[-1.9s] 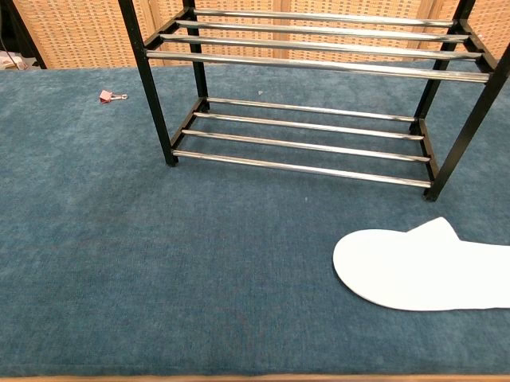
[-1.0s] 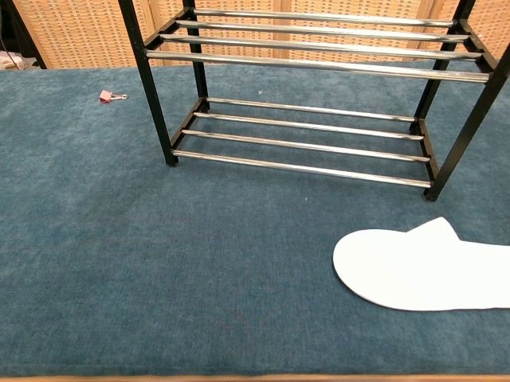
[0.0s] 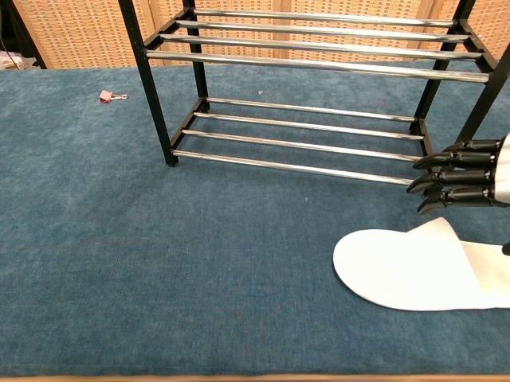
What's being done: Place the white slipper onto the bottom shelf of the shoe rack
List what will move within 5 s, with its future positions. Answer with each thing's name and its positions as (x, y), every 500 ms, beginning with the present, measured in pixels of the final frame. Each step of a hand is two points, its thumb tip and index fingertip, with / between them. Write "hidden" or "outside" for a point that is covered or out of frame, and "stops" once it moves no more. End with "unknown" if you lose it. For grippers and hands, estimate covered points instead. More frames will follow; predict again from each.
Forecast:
white slipper: (437, 271) (437, 271) (437, 271) (437, 280) (426, 251) (399, 243) (364, 225) (344, 216) (331, 212) (330, 203) (336, 186)
five-fingered robot hand: (503, 250)/(418, 212) (473, 258)/(406, 231) (454, 263)/(411, 246) (454, 263)/(430, 256) (445, 223)/(421, 213) (405, 211)/(384, 200) (363, 187)/(349, 174) (345, 175)/(333, 163) (332, 169)/(323, 156) (328, 162)/(321, 149) (332, 146)/(330, 134)

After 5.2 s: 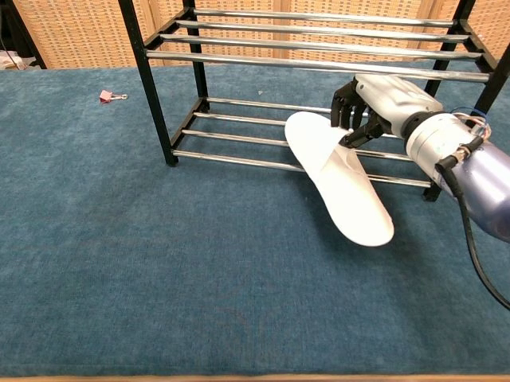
white slipper: (339, 177) (341, 167) (346, 156) (348, 152) (349, 152) (351, 154) (349, 155) (344, 157) stops
five-fingered robot hand: (335, 139)/(335, 127) (336, 132)/(337, 119) (343, 122)/(348, 109) (346, 120)/(352, 107) (345, 120)/(351, 108) (340, 125)/(344, 105) (333, 131)/(336, 102) (329, 138)/(330, 103) (331, 144)/(330, 102) (341, 158)/(336, 112) (382, 201)/(357, 147)

